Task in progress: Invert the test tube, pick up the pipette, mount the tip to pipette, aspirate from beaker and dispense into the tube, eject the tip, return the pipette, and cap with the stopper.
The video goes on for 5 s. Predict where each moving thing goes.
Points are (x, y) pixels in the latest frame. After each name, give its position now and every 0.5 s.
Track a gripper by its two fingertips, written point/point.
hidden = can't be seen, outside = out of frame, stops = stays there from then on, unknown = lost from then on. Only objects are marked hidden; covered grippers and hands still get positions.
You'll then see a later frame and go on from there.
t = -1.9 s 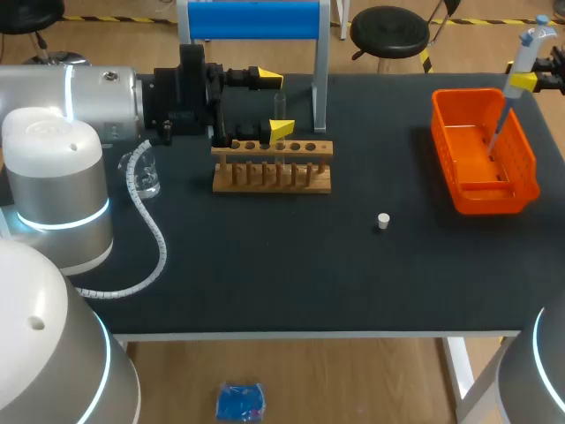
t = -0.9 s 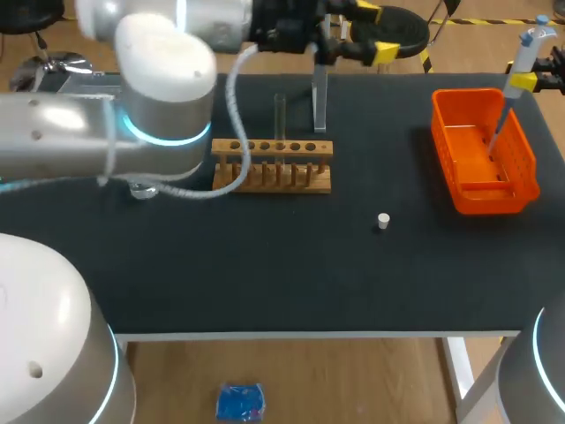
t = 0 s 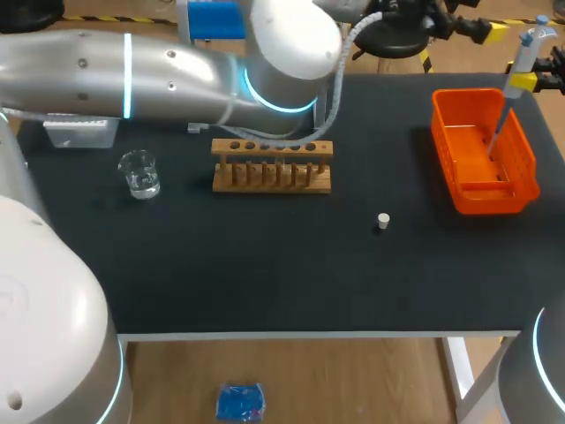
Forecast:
robot's left gripper: outside/(505, 28) (494, 1)/(515, 30) (486, 2)/(508, 29) (502, 11)/(514, 24) (529, 15)/(529, 15) (536, 16)/(536, 16) (524, 13)/(524, 13) (526, 19)/(526, 19) (528, 18)/(528, 18) (532, 22)/(532, 22) (531, 25)/(531, 25)

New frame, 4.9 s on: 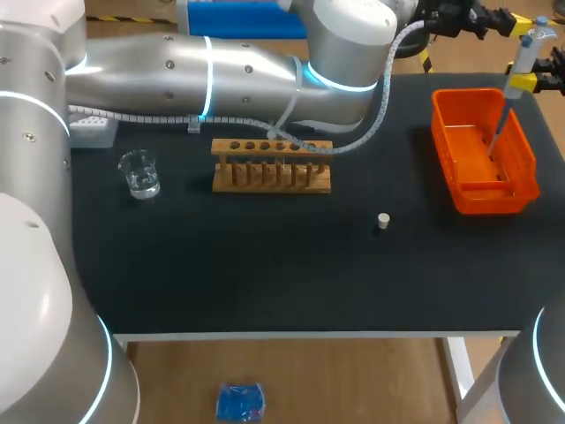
clear pipette tip: (493, 144) (493, 145) (495, 147) (481, 159) (470, 168) (475, 165) stops
robot's left gripper: (531, 24)/(531, 24) (530, 29)/(530, 29) (530, 34)/(530, 34) (528, 39)/(528, 39) (528, 35)/(528, 35) (529, 5)/(537, 16) (508, 7)/(524, 34) (476, 48)/(490, 76) (449, 90)/(466, 124) (400, 117)/(419, 149) (374, 109)/(386, 143)

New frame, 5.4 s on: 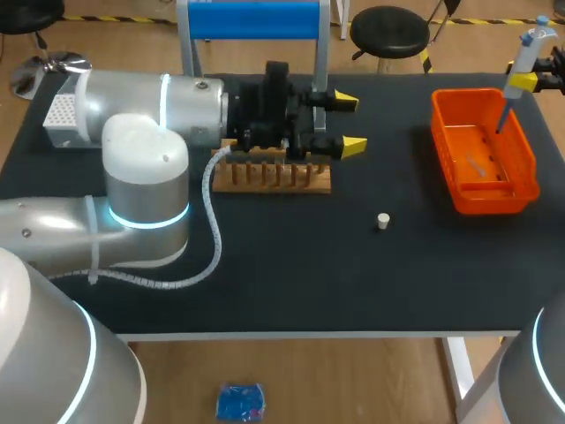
white and blue pipette: (523, 70) (523, 70) (523, 70) (523, 70) (523, 70) (523, 70) (505, 77) (462, 94) (418, 110) (378, 130) (346, 141)
robot's left gripper: (359, 105)/(367, 140) (338, 122)/(354, 159) (327, 122)/(345, 158) (322, 120)/(339, 156) (320, 115)/(337, 151) stops
robot's right gripper: (507, 78)/(504, 70) (507, 78)/(504, 70) (507, 78)/(504, 70) (507, 78)/(504, 70) (507, 78)/(504, 70) (507, 78)/(504, 70) (503, 82)/(499, 74) (459, 94)/(454, 86) (401, 115)/(397, 107) (362, 144)/(357, 134) (332, 155)/(327, 145)

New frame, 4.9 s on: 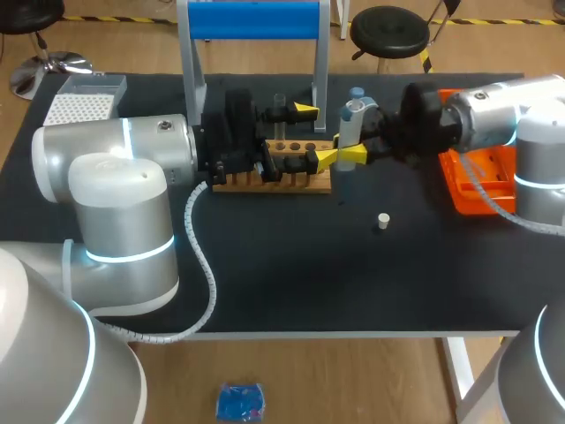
white and blue pipette: (350, 141) (331, 142) (326, 142) (321, 142) (318, 143) (318, 146) stops
robot's left gripper: (320, 114)/(337, 150) (320, 114)/(337, 150) (320, 114)/(337, 150) (320, 114)/(337, 150) (320, 115)/(336, 149) (325, 125)/(329, 135) stops
robot's right gripper: (336, 154)/(331, 144) (317, 154)/(312, 145) (306, 155)/(302, 145) (305, 153)/(300, 144) (303, 155)/(299, 145) (303, 157)/(299, 147) (306, 162)/(297, 139) (341, 156)/(327, 121) (359, 101)/(356, 67) (331, 61)/(337, 33) (303, 46)/(312, 19)

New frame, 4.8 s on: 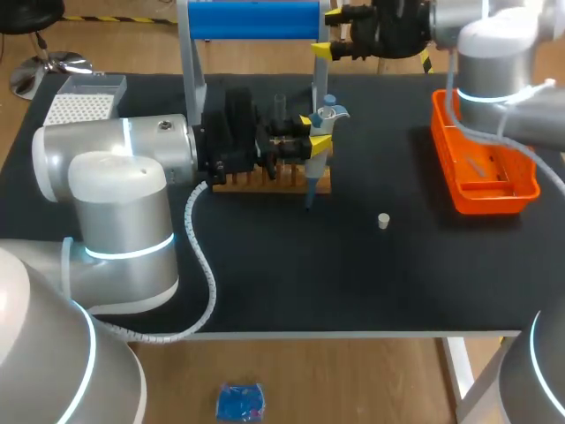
white and blue pipette: (320, 148) (320, 148) (320, 148) (296, 132) (239, 94) (195, 80) (186, 66) (193, 55) (203, 45) (209, 39) (207, 35)
robot's left gripper: (326, 127)/(330, 137) (326, 127)/(330, 137) (326, 127)/(330, 137) (302, 111)/(307, 120) (244, 72)/(249, 81) (198, 58)/(204, 66) (184, 42)/(192, 47) (191, 30)/(199, 34) (206, 20)/(216, 23) (207, 16)/(217, 18) (202, 15)/(213, 16)
robot's right gripper: (312, 48)/(320, 22) (300, 44)/(311, 18) stops

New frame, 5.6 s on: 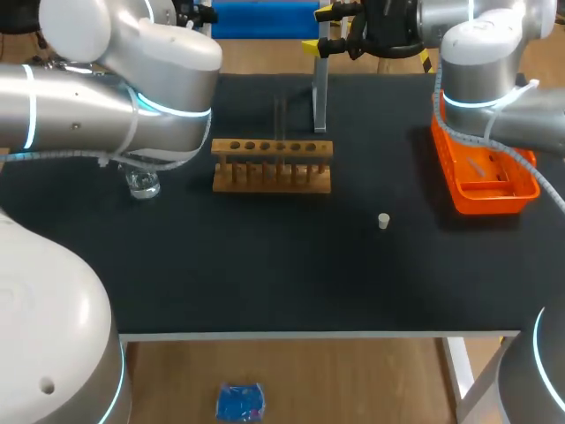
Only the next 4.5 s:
robot's left gripper: (199, 10)/(210, 11) (200, 6)/(211, 7) (198, 7)/(209, 8) (201, 12)/(211, 12) (201, 17)/(212, 17) (203, 20)/(213, 19) (199, 20)/(219, 20) (192, 18)/(231, 18) (193, 9)/(233, 11) outside

